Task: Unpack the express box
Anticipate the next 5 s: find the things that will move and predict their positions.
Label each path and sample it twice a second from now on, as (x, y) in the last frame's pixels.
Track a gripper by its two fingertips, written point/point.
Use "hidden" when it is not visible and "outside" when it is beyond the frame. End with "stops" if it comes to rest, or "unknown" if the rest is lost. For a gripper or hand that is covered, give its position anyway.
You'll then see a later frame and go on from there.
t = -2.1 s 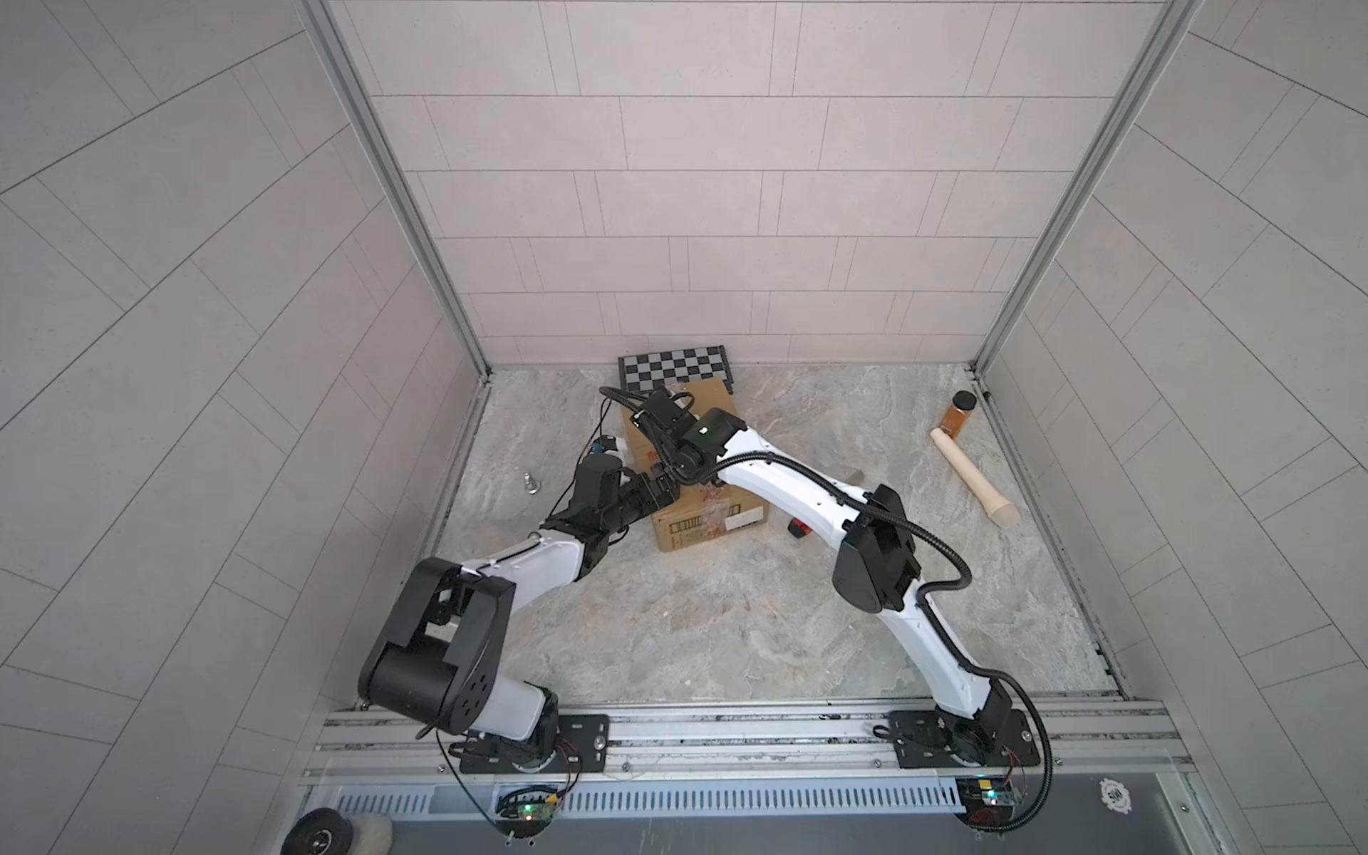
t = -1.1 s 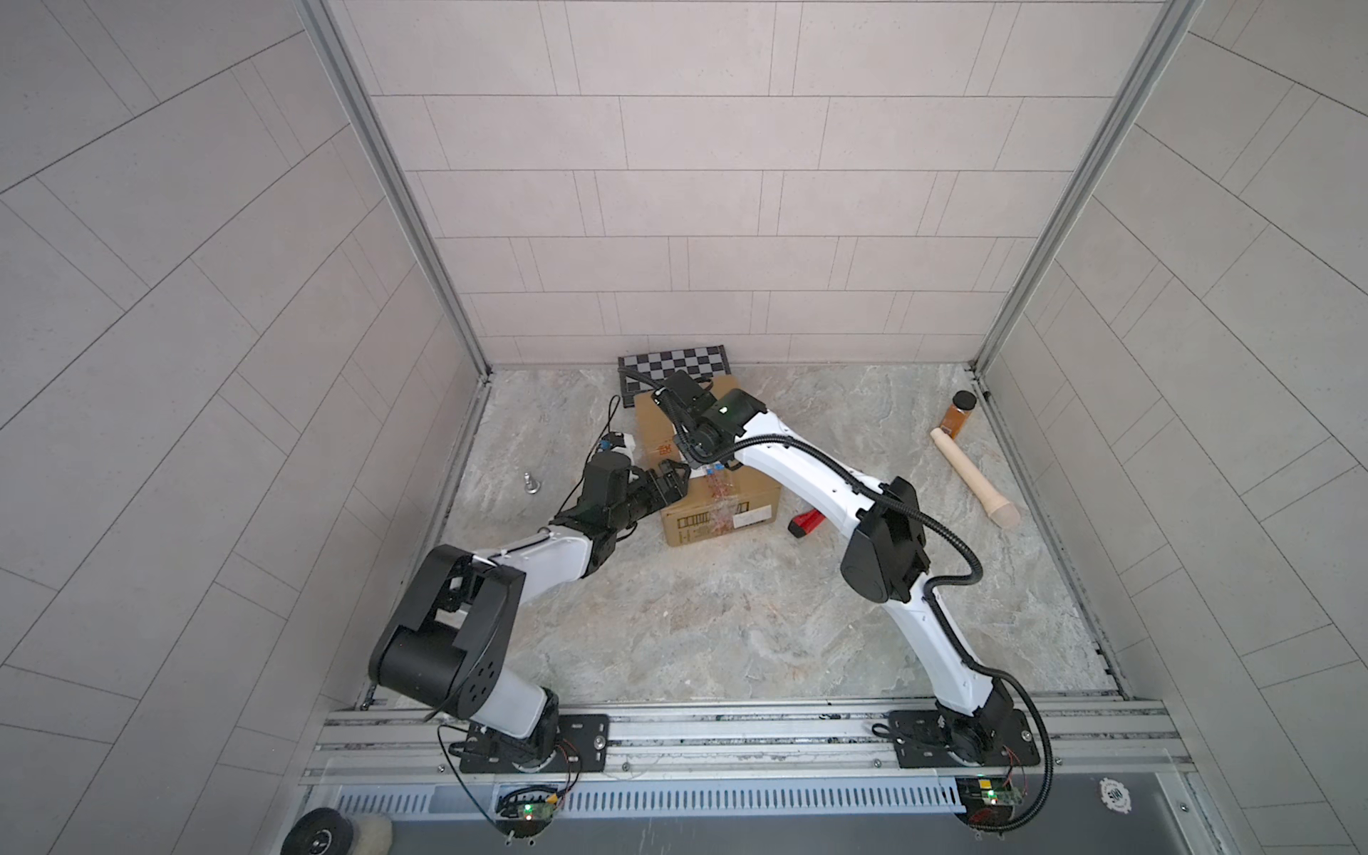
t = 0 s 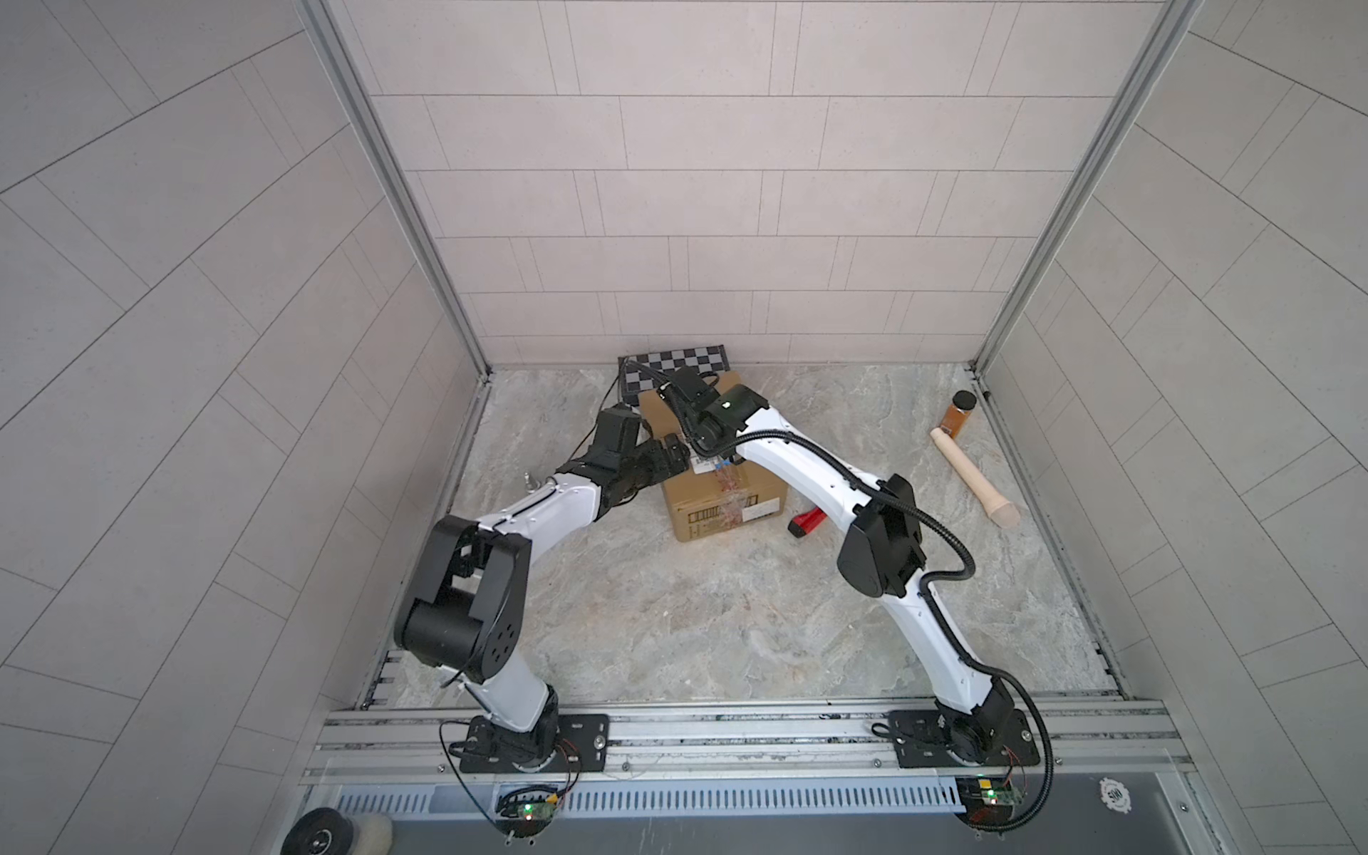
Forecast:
red utility knife: (825, 507) (825, 507) (825, 507) (825, 507) (825, 507) (825, 507) (825, 507) (830, 496) (836, 482) (799, 479) (731, 494)
left gripper: (690, 462)/(680, 440) (690, 464)/(680, 442) (689, 467)/(678, 446) (690, 466)/(680, 445) (688, 468)/(680, 447) (678, 477)/(669, 453) (672, 471)/(663, 447) (668, 472)/(660, 449) (667, 474)/(660, 452) (692, 472)/(684, 449) (716, 472)/(705, 449)
right gripper: (692, 460)/(705, 453) (688, 460)/(701, 453) (690, 460)/(703, 453) (711, 447)/(725, 441) (752, 408)/(769, 402) (829, 489)/(847, 504) (809, 504)/(826, 518) (814, 499)/(829, 507) (822, 486)/(838, 491) (793, 494)/(810, 494) (725, 509)/(742, 507)

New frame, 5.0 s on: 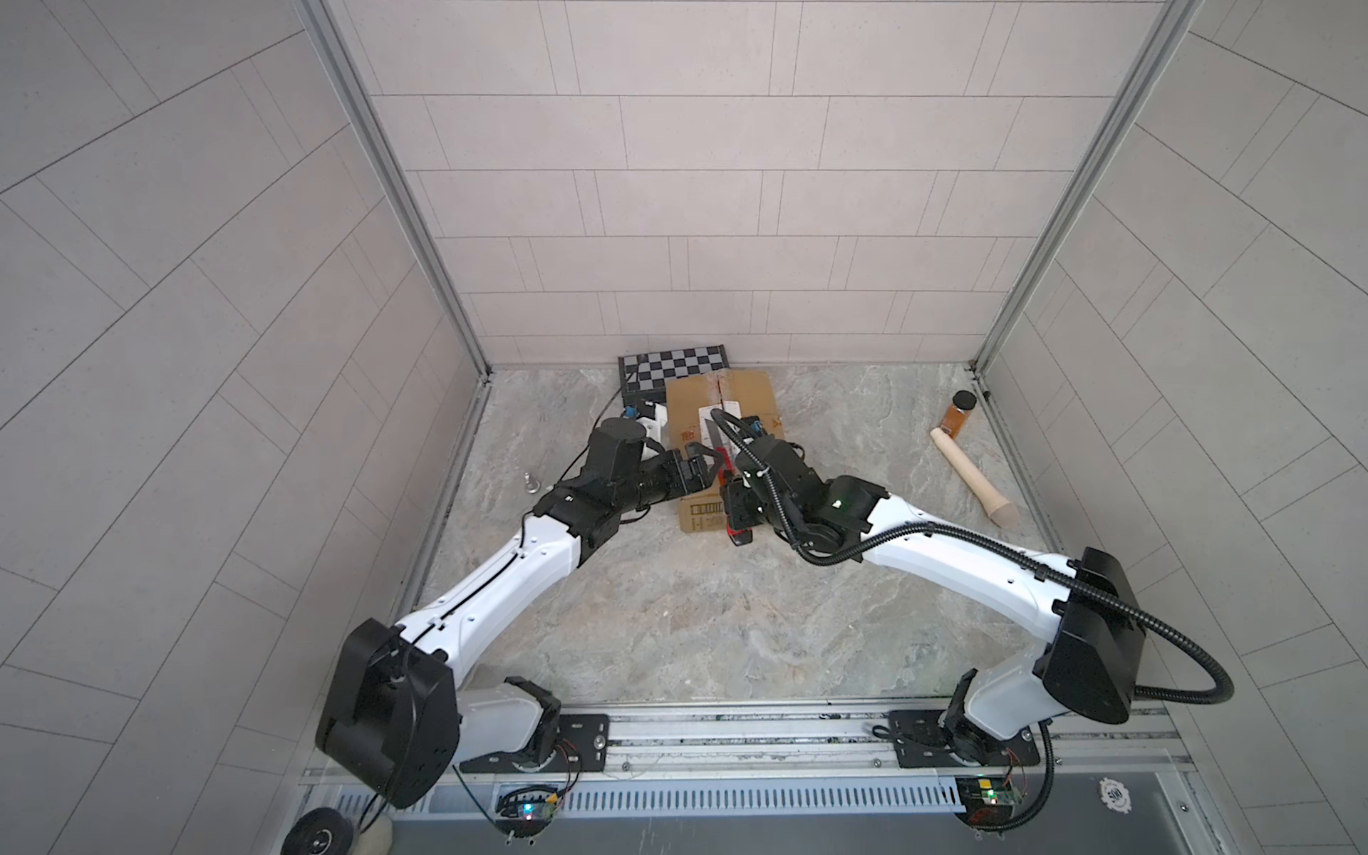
red utility knife: (731, 494) (708, 504) (714, 507) (701, 480) (696, 465) (692, 453) (697, 453) (699, 453) (745, 448) (792, 442) (818, 441)
left gripper: (716, 472)/(705, 449) (710, 475)/(701, 453) (714, 468)/(703, 453) (698, 447)/(694, 432) (690, 440)/(691, 422) (684, 436)/(688, 415) (682, 430)/(688, 408) (682, 430)/(688, 408) (693, 453)/(696, 431) (705, 477)/(704, 454) (717, 498)/(713, 474)
right gripper: (725, 509)/(742, 507) (703, 517)/(720, 513) (714, 515)/(722, 498) (700, 488)/(710, 475) (693, 486)/(708, 473) (688, 489)/(708, 477) (697, 475)/(712, 464) (703, 470)/(718, 460) (747, 462)/(760, 450) (790, 453)/(802, 441) (814, 449)/(825, 436)

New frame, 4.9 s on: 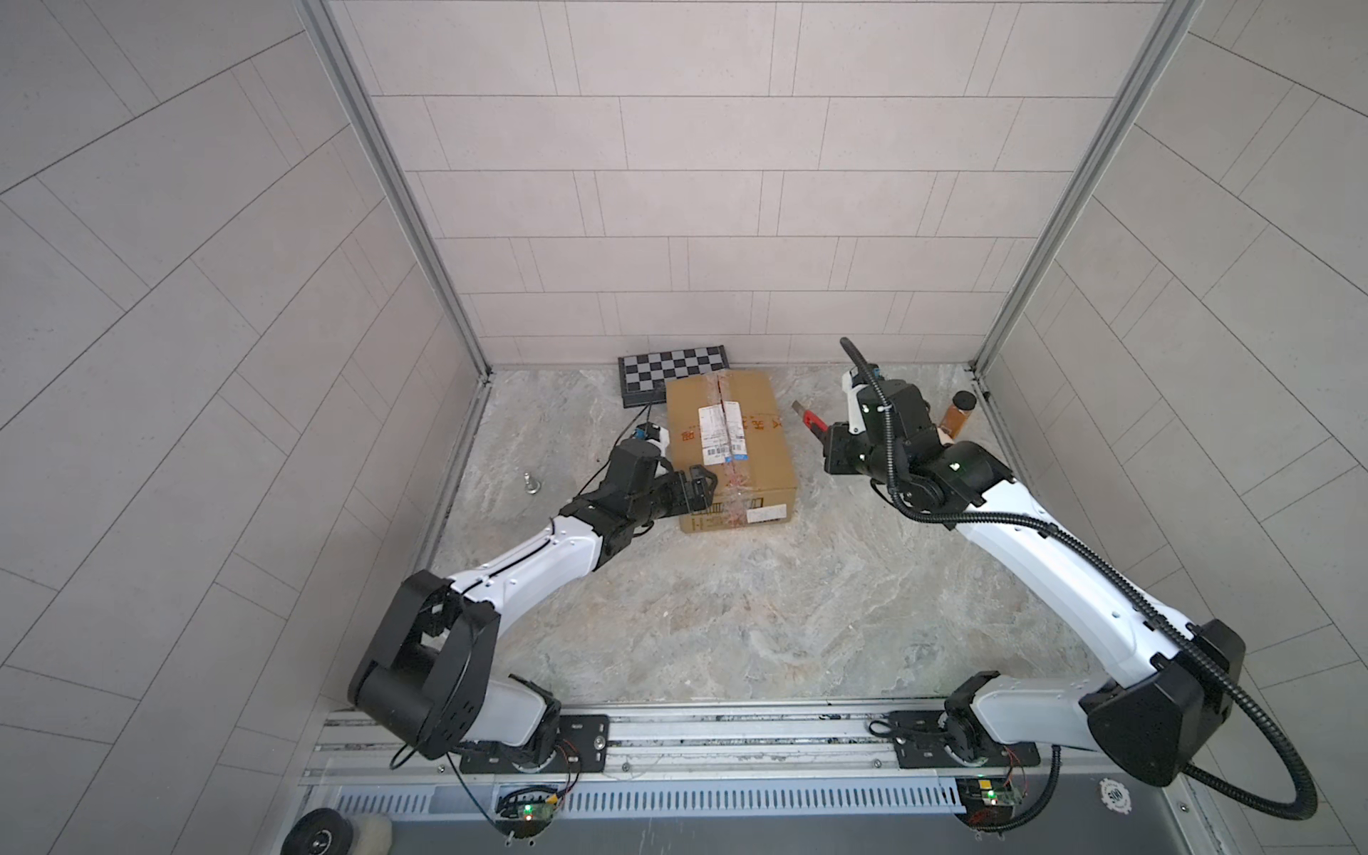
red utility knife: (829, 438) (772, 451) (767, 447) (761, 462) (755, 466) (738, 464) (759, 468) (757, 470) (748, 475) (742, 475) (750, 485)
left gripper: (714, 496)/(710, 472) (731, 504)/(725, 481) (714, 479)/(708, 455) (716, 479)/(710, 455) (716, 478)/(709, 455) (714, 475)/(708, 451) (714, 475)/(708, 451) (714, 475)/(708, 451) (716, 475)/(708, 451) (710, 475)/(701, 453) (686, 479)/(678, 455)
right gripper: (825, 447)/(836, 434) (769, 460)/(780, 447) (763, 464)/(778, 455) (752, 468)/(767, 460) (747, 470)/(762, 461) (729, 468)/(744, 460) (750, 472)/(765, 464) (748, 475)/(763, 466) (740, 479)/(755, 470) (733, 479)/(748, 470) (742, 490)/(757, 481)

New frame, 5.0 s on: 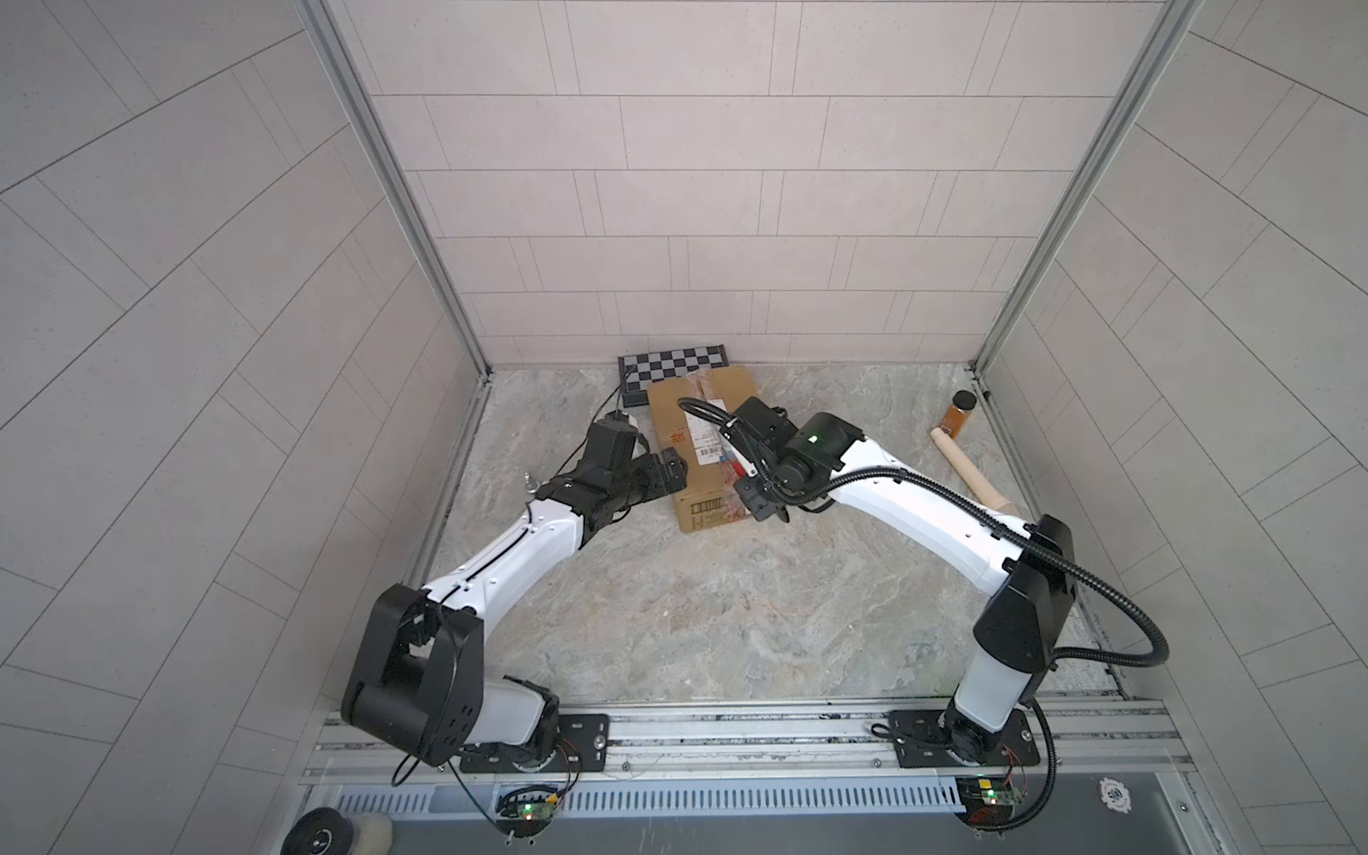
cardboard express box: (716, 449) (722, 499) (730, 524) stops
red utility knife: (750, 485) (779, 551) (808, 571) (808, 576) (802, 584) (807, 585) (811, 584) (807, 583) (801, 580) stops
left gripper: (686, 479)/(678, 455) (700, 511)/(693, 487) (708, 532)/(701, 509) (702, 538)/(695, 514) (710, 549)/(703, 526) (722, 554)/(716, 530) stops
right gripper: (742, 489)/(757, 481) (771, 557)/(786, 545) (802, 575)/(817, 564) (796, 575)/(811, 564) (782, 577)/(797, 566) (785, 577)/(800, 566) (788, 577)/(803, 566) (785, 577)/(800, 566) (777, 573)/(792, 563) stops

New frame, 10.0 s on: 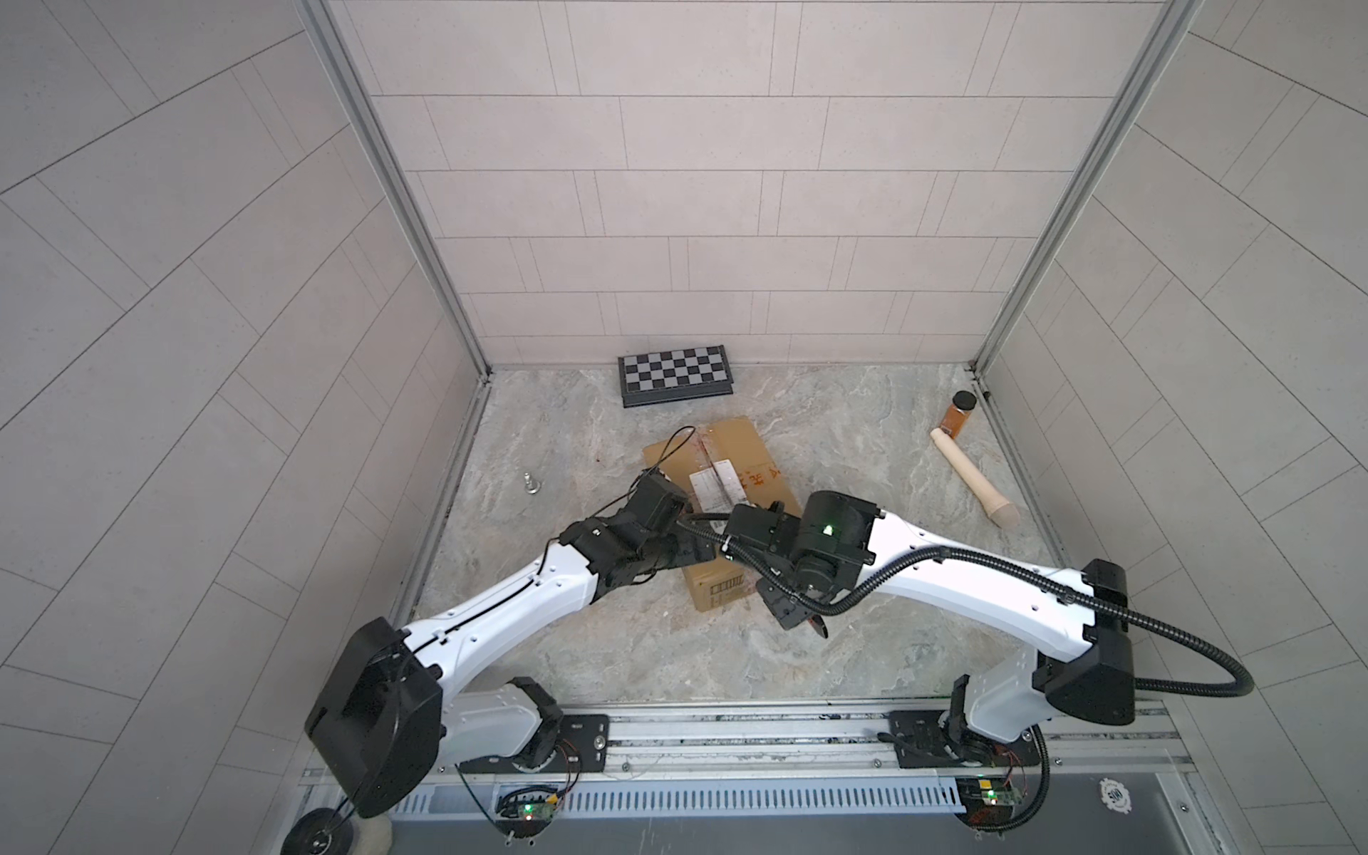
red utility knife: (789, 592) (784, 594) (788, 596) (780, 596) (769, 596) (792, 601) (828, 596) (872, 539) (837, 508) stops
left gripper: (718, 549)/(712, 526) (720, 547)/(714, 524) (722, 546)/(716, 522) (718, 547)/(711, 523) (718, 547)/(712, 524) (731, 540)/(722, 517) (731, 539)/(722, 516) (709, 538)/(700, 514) (701, 530)/(694, 505) stops
right gripper: (767, 586)/(782, 577) (764, 588)/(779, 579) (768, 589)/(783, 581) (761, 588)/(776, 580) (750, 588)/(765, 579) (776, 594)/(791, 586) (816, 594)/(833, 586) (865, 549)/(882, 544) (830, 511)/(846, 508) (817, 495)/(839, 493) (758, 488)/(780, 484)

